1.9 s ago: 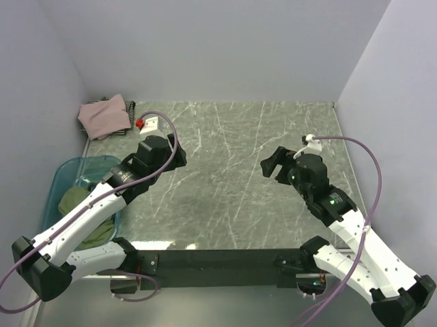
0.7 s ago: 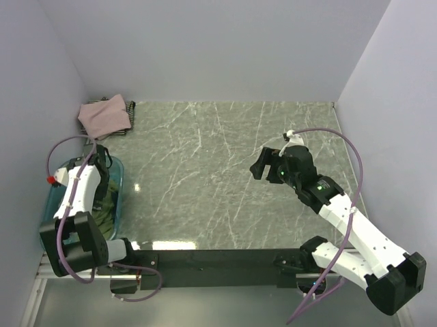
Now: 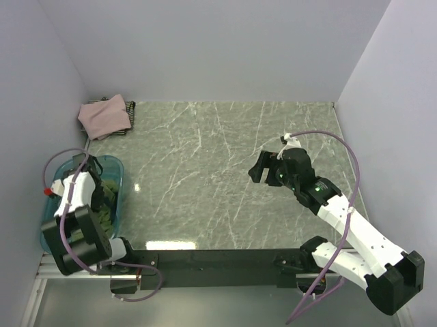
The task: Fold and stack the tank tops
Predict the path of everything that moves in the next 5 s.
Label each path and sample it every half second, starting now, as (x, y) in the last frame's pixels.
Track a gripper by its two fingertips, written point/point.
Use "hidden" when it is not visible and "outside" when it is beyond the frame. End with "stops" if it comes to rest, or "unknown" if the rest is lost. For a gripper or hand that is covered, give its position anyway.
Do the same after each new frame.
olive green tank top: (89, 211) (91, 191) (133, 118) (175, 147) (203, 167) (203, 168) (203, 168) (207, 166) (234, 177) (240, 183) (239, 184)
robot's left gripper: (97, 208)/(97, 208) (73, 125)/(73, 125) (126, 48)/(126, 48) (224, 79)/(224, 79) (212, 126)/(229, 123) (158, 185)/(168, 177) (144, 200)/(156, 189) (153, 176)/(153, 176) (163, 150)/(163, 150) (175, 160)/(175, 160) (171, 163)/(181, 155)
robot's right gripper: (250, 171)/(268, 173) (250, 171)/(268, 173) (251, 161)/(270, 163) (265, 148)/(284, 154) (261, 159)/(280, 165) (241, 186)/(258, 189) (239, 179)/(249, 182) (255, 165)/(255, 165) (290, 143)/(290, 143) (274, 154)/(274, 154) (264, 159)/(274, 163)

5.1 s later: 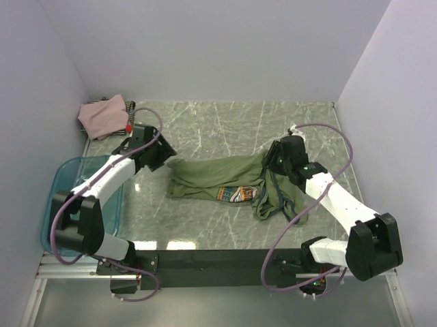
olive green tank top: (239, 185) (239, 185) (239, 185) (239, 185) (237, 184) (234, 184) (229, 187) (231, 191) stops
robot's left gripper: (164, 163)/(175, 153) (164, 181)/(170, 175) (171, 179)/(174, 176) (168, 172)/(168, 172) (156, 166)/(156, 166) (153, 174)/(153, 174) (150, 187)/(150, 187) (151, 192)/(151, 192) stops
robot's right gripper: (263, 162)/(272, 165) (256, 176)/(263, 178) (255, 175)/(261, 177) (256, 172)/(261, 174) (252, 172)/(262, 175) (252, 183)/(252, 183) (257, 208)/(257, 208) (258, 201)/(264, 203) (257, 197)/(263, 198) (255, 195)/(260, 196) (256, 194)/(258, 195)

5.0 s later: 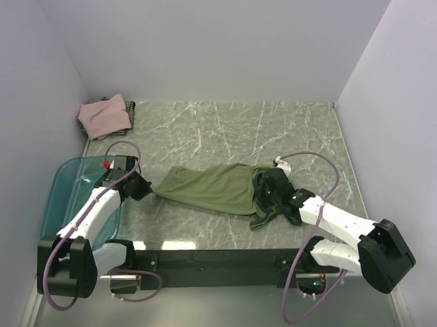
olive green tank top: (231, 191) (228, 179) (222, 151) (217, 131) (213, 145) (210, 159) (209, 152) (209, 146) stops
robot's left gripper: (151, 190)/(151, 190) (145, 163)/(145, 163) (122, 97)/(122, 97) (94, 78)/(94, 78) (105, 90)/(105, 90) (153, 129)/(153, 129) (150, 96)/(151, 95) (147, 106)/(155, 95) (147, 154)/(152, 144) (129, 165)/(135, 154) (142, 168)/(149, 156)
robot's right gripper: (257, 194)/(257, 194) (274, 159)/(274, 159) (297, 114)/(297, 114) (343, 109)/(343, 109) (328, 104)/(328, 104) (255, 128)/(255, 128) (256, 100)/(256, 100) (257, 99)/(269, 104) (236, 146)/(249, 150) (235, 170)/(247, 174) (267, 156)/(277, 164)

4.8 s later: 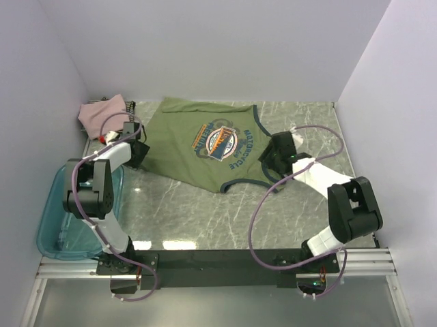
robot's left gripper: (138, 166)/(144, 155) (144, 169)/(151, 157) (162, 160)/(171, 151) (198, 165)/(207, 159) (201, 169)/(209, 164) (204, 171)/(209, 166) (204, 174)/(210, 169) stops
robot's right gripper: (261, 159)/(272, 166) (276, 145)/(284, 153) (281, 141)/(286, 146) (277, 146)/(284, 151) (276, 151)/(276, 151) (297, 144)/(297, 144) (300, 152)/(308, 160) (294, 163)/(300, 169) (289, 161)/(295, 166) (292, 155)/(296, 158) (293, 155)/(299, 159)

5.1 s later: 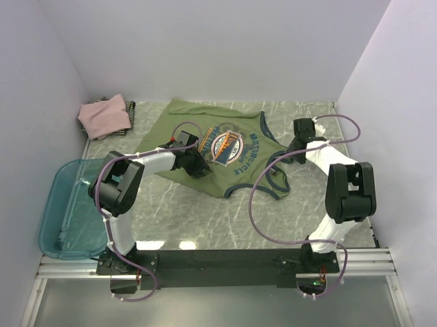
robot's left gripper: (205, 175)/(210, 171) (205, 176)/(210, 171) (204, 176)/(210, 172) (203, 177)/(209, 173) (203, 177)/(209, 173) (203, 178)/(209, 174) (201, 180)/(207, 176) (199, 181)/(205, 177) (198, 181)/(204, 177) (197, 181)/(207, 175) (191, 169)/(202, 162)
robot's right gripper: (290, 155)/(296, 159) (289, 161)/(294, 164) (295, 159)/(295, 159) (308, 139)/(308, 139) (304, 146)/(313, 149) (282, 171)/(291, 175) (276, 195)/(284, 199) (270, 208)/(270, 208) (291, 178)/(300, 187) (300, 161)/(307, 167) (312, 152)/(312, 152)

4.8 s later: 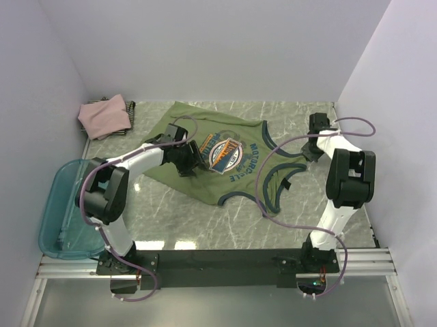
olive green tank top: (212, 154) (212, 154) (213, 154) (217, 154) (225, 153) (238, 150) stops
robot's left gripper: (196, 175)/(207, 168) (187, 168)/(198, 160) (186, 169)/(197, 161) (181, 170)/(191, 162) (173, 170)/(183, 162) (167, 176)/(177, 167) (156, 187)/(163, 180) (155, 186)/(162, 180) (155, 186)/(163, 178) (155, 191)/(163, 183) (158, 189)/(162, 184)
robot's right gripper: (308, 160)/(308, 160) (308, 154)/(315, 160) (306, 158)/(313, 164) (303, 166)/(304, 167) (321, 147)/(321, 147) (327, 136)/(334, 140) (297, 150)/(304, 155) (265, 192)/(272, 195) (261, 193)/(267, 196) (260, 192)/(268, 195) (262, 192)/(271, 196)

